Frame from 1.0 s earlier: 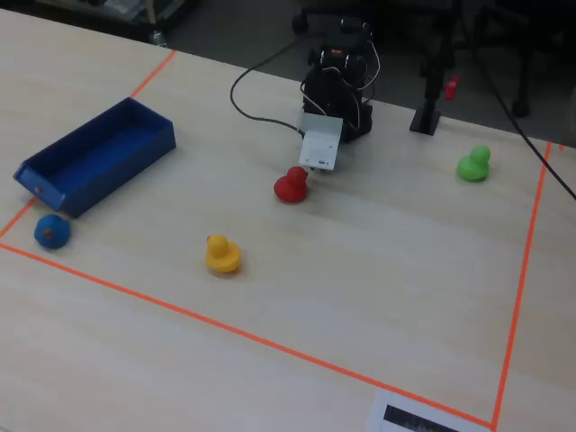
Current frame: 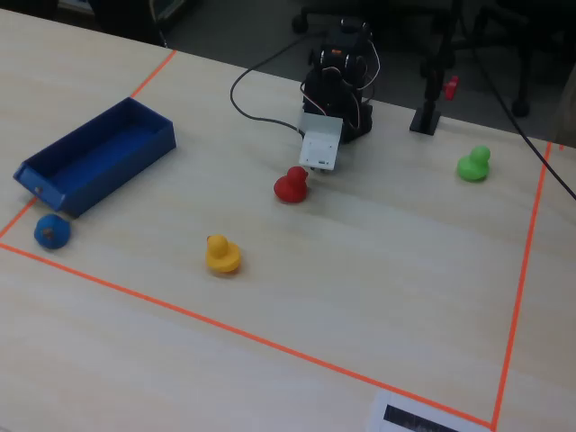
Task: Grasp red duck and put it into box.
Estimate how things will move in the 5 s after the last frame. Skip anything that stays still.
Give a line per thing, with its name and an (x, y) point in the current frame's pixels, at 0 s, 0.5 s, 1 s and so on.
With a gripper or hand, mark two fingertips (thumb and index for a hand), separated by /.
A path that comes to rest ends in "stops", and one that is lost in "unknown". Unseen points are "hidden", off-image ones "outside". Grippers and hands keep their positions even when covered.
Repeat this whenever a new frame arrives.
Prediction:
red rubber duck: (292, 185) (292, 185) (292, 185) (292, 185) (292, 185) (292, 185) (288, 185) (280, 183) (225, 162) (137, 128) (88, 127)
black robot gripper: (312, 170)/(318, 171) (312, 170)/(318, 171) (312, 170)/(318, 171) (304, 164)/(314, 167) (293, 155)/(314, 161) (282, 158)/(315, 164) (276, 176)/(305, 176) (270, 179)/(290, 178) (220, 158)/(235, 161) (140, 122)/(154, 130) (93, 124)/(104, 133)

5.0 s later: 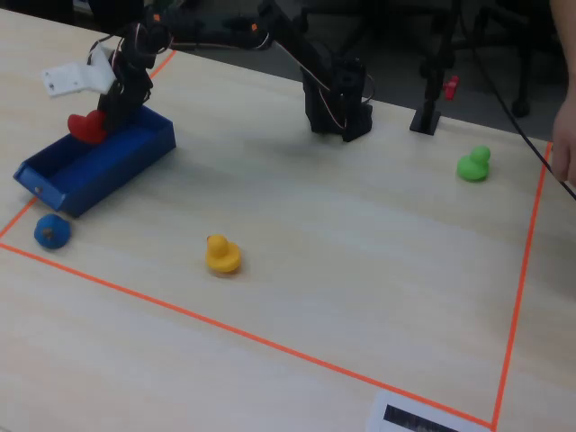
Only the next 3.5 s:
red rubber duck: (88, 127) (83, 152) (83, 159) (83, 164) stops
black robot gripper: (93, 124)/(104, 133) (89, 146)/(95, 157) (93, 79)/(108, 98) (130, 46)/(150, 68) (278, 138)/(287, 140) (309, 165)/(314, 166) stops
human hand: (559, 178)/(573, 185) (529, 191)/(545, 199) outside outside outside outside outside outside

